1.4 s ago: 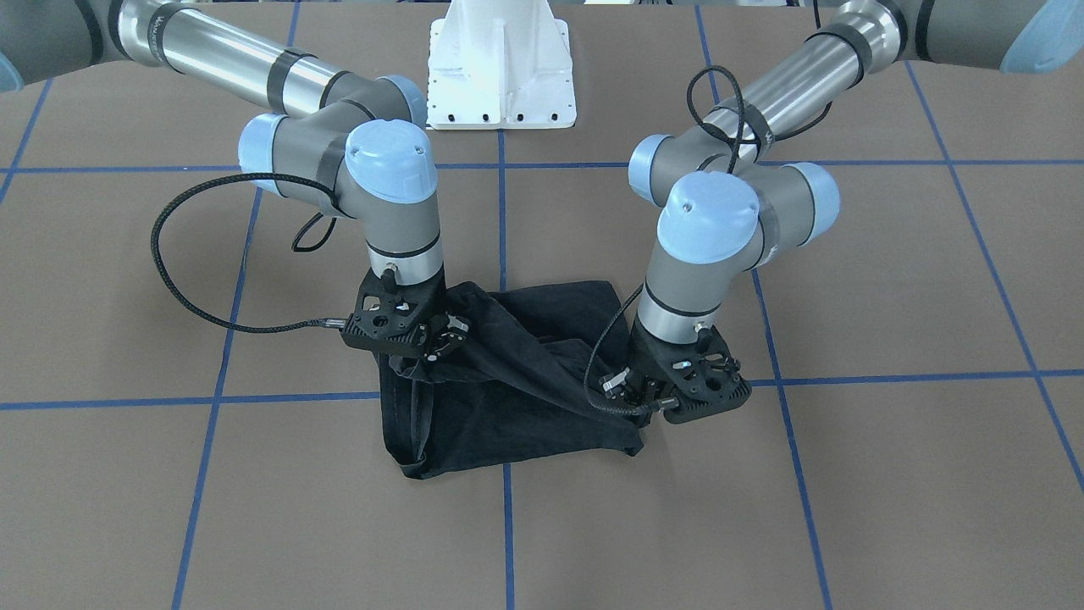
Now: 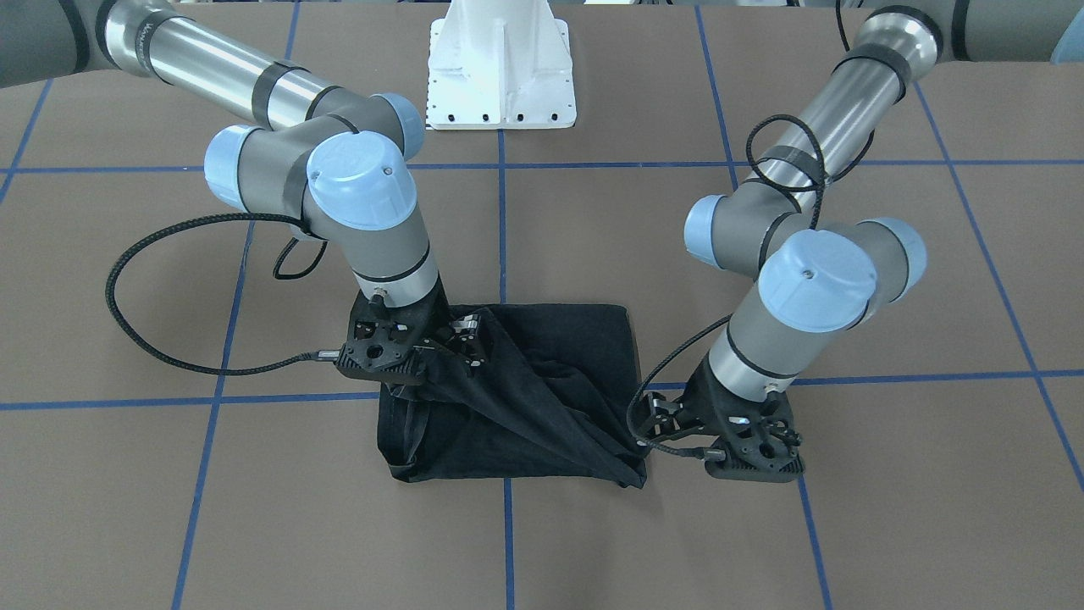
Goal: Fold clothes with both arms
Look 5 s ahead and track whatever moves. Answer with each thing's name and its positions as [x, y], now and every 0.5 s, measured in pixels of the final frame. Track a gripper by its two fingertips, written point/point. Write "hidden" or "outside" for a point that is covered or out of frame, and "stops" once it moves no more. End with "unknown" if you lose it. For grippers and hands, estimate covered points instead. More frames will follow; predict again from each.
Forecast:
robot's left gripper: [706, 457]/[638, 453] [757, 435]/[692, 423] [766, 425]/[702, 413] stops
robot's right gripper: [467, 372]/[403, 365] [507, 310]/[445, 306] [505, 303]/[453, 301] [493, 309]/[464, 309] [482, 314]/[473, 313] [475, 324]/[475, 324] [442, 365]/[442, 365] [427, 429]/[427, 429] [453, 439]/[453, 439] [521, 374]/[491, 372] [538, 350]/[477, 345]

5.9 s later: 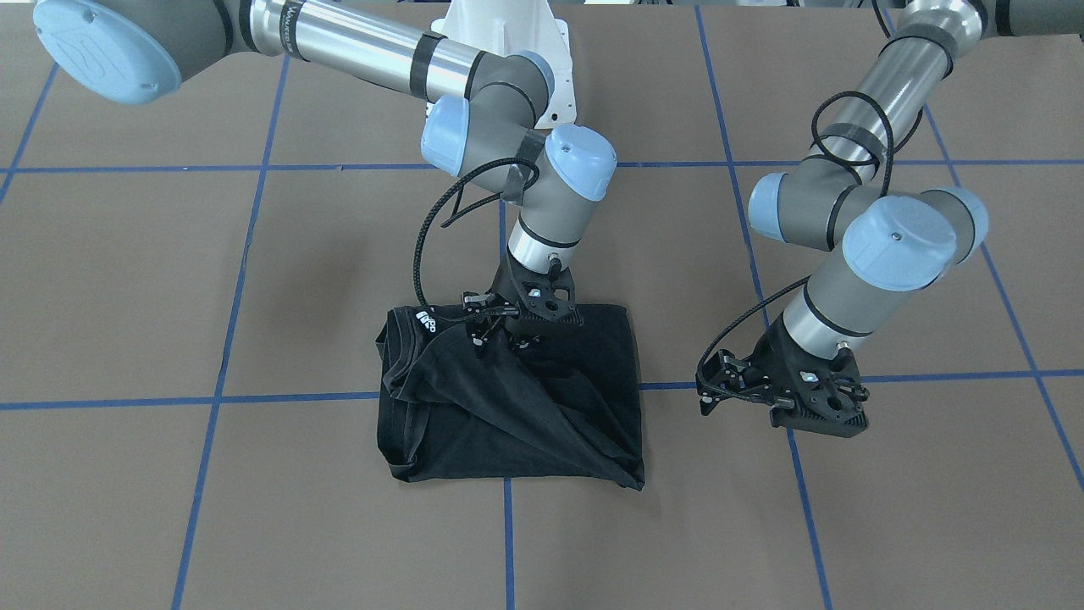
robot's left gripper: [769, 421]/[705, 409] [769, 421]/[704, 409] [768, 421]/[704, 409] [769, 421]/[704, 409] [773, 418]/[708, 406] [875, 397]/[807, 380] [1053, 334]/[970, 315] outside outside outside outside
robot's right gripper: [507, 357]/[479, 356] [473, 387]/[471, 387] [436, 461]/[434, 462] [458, 491]/[416, 502] [478, 476]/[402, 494] [397, 454]/[314, 473] [223, 399]/[136, 421] [46, 330]/outside outside outside outside

